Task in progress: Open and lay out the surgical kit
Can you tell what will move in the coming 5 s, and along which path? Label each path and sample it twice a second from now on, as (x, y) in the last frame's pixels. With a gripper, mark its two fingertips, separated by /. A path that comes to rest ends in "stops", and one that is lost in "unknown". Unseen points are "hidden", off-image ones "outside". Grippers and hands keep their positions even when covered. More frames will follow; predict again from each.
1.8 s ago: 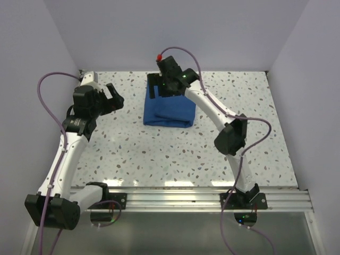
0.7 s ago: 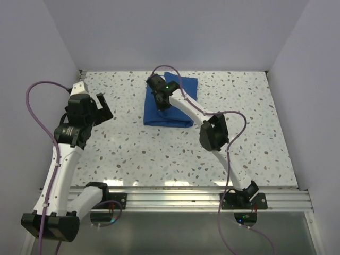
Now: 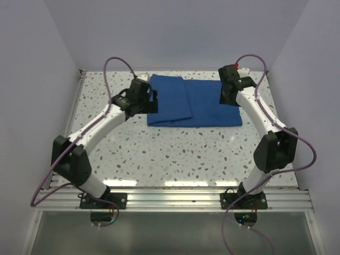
blue surgical drape: (193, 103) (193, 103) (193, 103) (180, 103) (171, 103) (171, 103) (171, 103) (171, 103) (171, 103) (171, 104) (169, 123)
robot's left gripper: (138, 108)/(155, 108) (177, 108)/(192, 113) (184, 113)/(185, 113) (106, 88)/(125, 84) (100, 120)/(120, 115) (97, 133)/(117, 126) (96, 143)/(115, 134) (95, 146)/(114, 137) (96, 141)/(116, 133) (98, 132)/(117, 124) (94, 128)/(112, 116)
robot's right gripper: (230, 103)/(249, 106) (239, 108)/(260, 115) (239, 114)/(259, 121) (223, 101)/(241, 107) (216, 78)/(231, 84) (227, 82)/(239, 88) (225, 85)/(233, 89) (229, 87)/(229, 87) (225, 86)/(225, 86) (212, 113)/(212, 113) (233, 155)/(248, 161)

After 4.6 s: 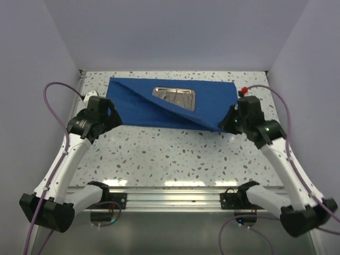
blue surgical drape: (172, 104) (169, 130) (168, 137) (168, 137) (168, 137) (168, 137) (170, 134) (172, 131) stops
steel instrument tray: (174, 99) (177, 105) (177, 107) (177, 107) (177, 107) (177, 107) (175, 104) (172, 100) stops
pointed steel tweezers: (161, 99) (163, 104) (164, 105) (164, 105) (164, 105) (163, 105) (161, 104) (158, 102) stops
slim steel tweezers: (164, 99) (166, 104) (166, 106) (166, 106) (166, 106) (166, 106) (164, 104) (161, 101) stops
flat steel tweezers: (159, 97) (161, 102) (162, 104) (162, 104) (162, 104) (162, 104) (160, 102) (157, 100) stops
steel surgical scissors: (169, 101) (171, 107) (172, 109) (172, 109) (172, 109) (172, 109) (170, 106) (167, 103) stops
robot's left gripper: (97, 130)/(116, 121) (94, 129)/(112, 117) (98, 127)/(117, 117) (103, 111)/(122, 105) (105, 97)/(122, 91) (108, 95)/(123, 89) (113, 94)/(114, 94) (104, 98)/(106, 97) (102, 83)/(116, 75) (139, 96)/(152, 92) (141, 101)/(153, 98)
robot's right gripper: (220, 125)/(220, 125) (232, 155)/(250, 162) (227, 148)/(245, 155) (221, 117)/(235, 124) (240, 111)/(252, 118) (236, 107)/(244, 112) (234, 102)/(234, 102) (224, 87)/(227, 90) (225, 89)/(234, 96) (189, 98)/(193, 100) (189, 100)/(194, 102)

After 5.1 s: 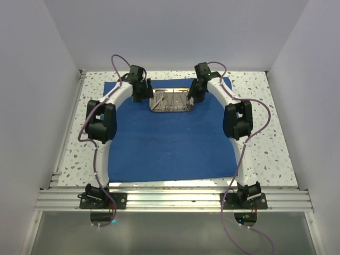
steel instrument tray: (171, 99) (171, 99) (171, 99) (173, 99) (198, 94) (209, 97) (211, 100) (214, 103) stops
pointed steel tweezers: (158, 102) (158, 102) (158, 102) (159, 101) (185, 95) (197, 94) (199, 98) (200, 102) stops
slim steel tweezers: (161, 101) (161, 101) (161, 101) (163, 100) (188, 94) (200, 95) (202, 99) (204, 102) stops
flat steel tweezers: (156, 99) (156, 99) (156, 99) (158, 99) (184, 93) (196, 92) (198, 96) (199, 100) stops
steel surgical scissors: (166, 103) (166, 103) (166, 103) (168, 102) (193, 96) (204, 97) (205, 101) (207, 104) stops
robot's left gripper: (141, 101)/(153, 98) (142, 102)/(153, 100) (142, 102)/(153, 100) (140, 104)/(152, 102) (137, 108)/(149, 106) (137, 111)/(148, 108) (137, 111)/(148, 109) (136, 113)/(148, 111) (136, 116)/(148, 115) (133, 121)/(145, 119) (132, 121)/(144, 120)
robot's right gripper: (189, 100)/(194, 102) (194, 97)/(198, 98) (192, 100)/(195, 101) (196, 100)/(196, 100) (220, 97)/(220, 97) (232, 103)/(232, 103) (235, 119)/(235, 119) (236, 104)/(243, 105) (229, 97)/(238, 99) (191, 105)/(197, 106) (194, 100)/(200, 102)

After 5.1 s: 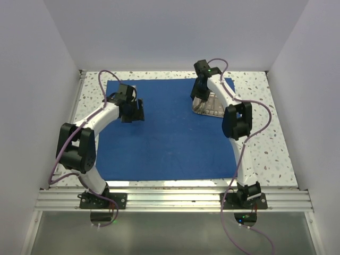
pointed steel tweezers: (201, 104) (201, 104) (200, 104) (200, 104) (204, 115) (214, 141) (214, 152) stops
robot's left gripper: (132, 121)/(144, 120) (131, 122)/(144, 121) (131, 123)/(143, 122) (130, 122)/(142, 121) (130, 120)/(142, 119) (130, 120)/(142, 118) (129, 121)/(141, 119) (125, 118)/(142, 115) (123, 121)/(139, 118) (123, 119)/(140, 115) (124, 118)/(140, 115)
robot's right gripper: (194, 100)/(201, 102) (196, 104)/(202, 106) (197, 104)/(199, 104) (197, 104)/(198, 104) (197, 98)/(197, 98) (213, 146)/(214, 146) (206, 146)/(222, 148) (201, 98)/(209, 99) (204, 100)/(207, 100) stops

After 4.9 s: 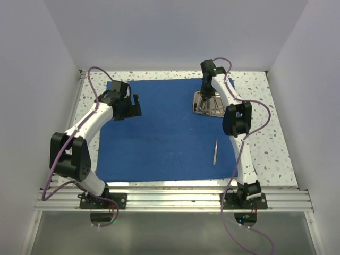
slim steel tweezers: (203, 103) (204, 102) (211, 116) (219, 152) stops
flat steel tweezers: (200, 102) (200, 102) (200, 102) (200, 102) (200, 102) (200, 102) (199, 102) (198, 103) (200, 106) (211, 130) (217, 146)
robot's left gripper: (124, 118)/(140, 115) (124, 118)/(140, 115) (125, 119)/(141, 116) (126, 121)/(142, 118) (115, 110)/(133, 106) (116, 112)/(130, 108) (116, 115)/(130, 112) (114, 116)/(128, 113) (116, 116)/(129, 114) (118, 116)/(133, 114) (125, 117)/(140, 115)
robot's right gripper: (206, 100)/(206, 100) (204, 102)/(204, 102) (214, 116)/(214, 116) (219, 152)/(221, 152) (212, 122)/(224, 125) (198, 97)/(207, 99) (195, 104)/(200, 105) (197, 106)/(198, 106) (198, 106)/(198, 106) (211, 126)/(211, 126) (217, 153)/(217, 153)

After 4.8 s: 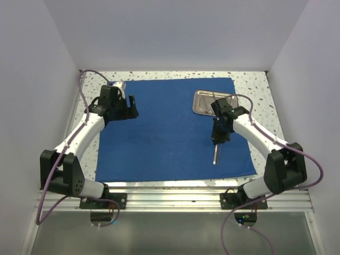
flat steel tweezers: (216, 143) (218, 150) (218, 154) stops
steel surgical scissors: (208, 106) (208, 106) (208, 106) (208, 106) (208, 106) (207, 106) (205, 106) (199, 104) (193, 127) (190, 149) (189, 153)
robot's left gripper: (123, 116)/(138, 115) (125, 117)/(140, 115) (123, 116)/(138, 114) (120, 117)/(135, 115) (118, 119)/(133, 117) (116, 119)/(131, 116) (115, 118)/(130, 116) (115, 118)/(130, 116) (116, 119)/(131, 116) (120, 120)/(134, 117) (120, 120)/(134, 117)
robot's right gripper: (215, 143)/(215, 143) (212, 152)/(222, 155) (202, 111)/(212, 113) (200, 104)/(208, 106) (203, 106)/(209, 107) (205, 108)/(207, 108) (204, 108)/(205, 109) (198, 106)/(199, 106) (193, 120)/(194, 120) (181, 149)/(194, 150) (197, 106)/(210, 109)

